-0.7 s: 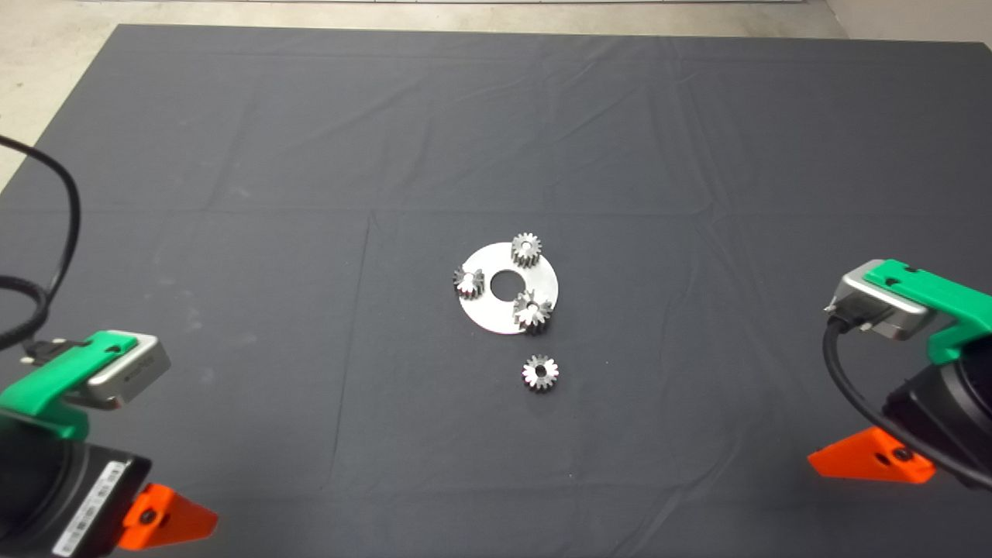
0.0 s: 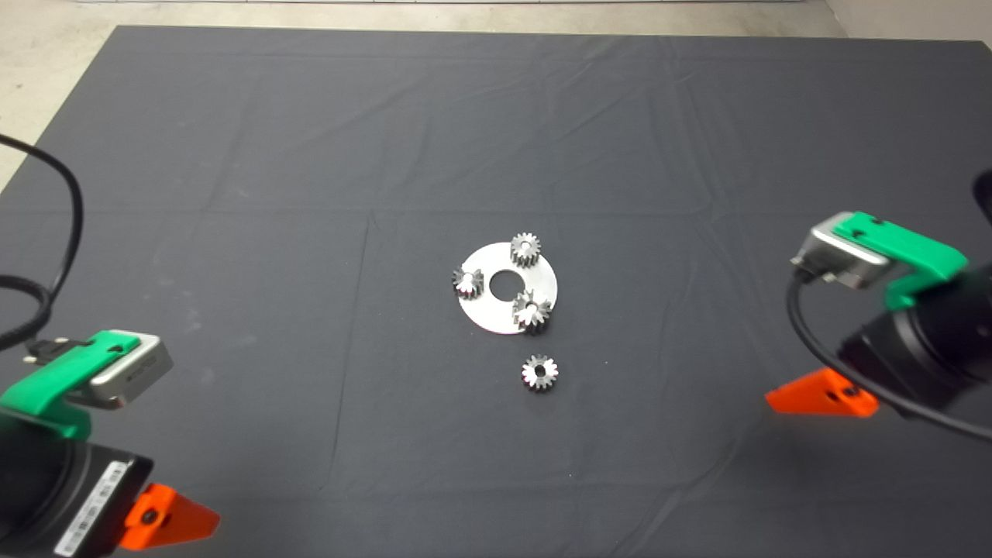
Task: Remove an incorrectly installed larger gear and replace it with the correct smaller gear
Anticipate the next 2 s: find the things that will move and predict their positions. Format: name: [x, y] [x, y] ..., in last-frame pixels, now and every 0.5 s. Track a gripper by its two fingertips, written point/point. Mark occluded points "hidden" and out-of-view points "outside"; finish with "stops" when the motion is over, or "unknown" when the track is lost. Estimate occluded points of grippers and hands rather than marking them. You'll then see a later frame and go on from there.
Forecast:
robot's right gripper: [792, 411]/[863, 359] [640, 302]/[704, 260] [495, 252]/[558, 212] [484, 306]/[541, 263] [503, 336]/[554, 292]

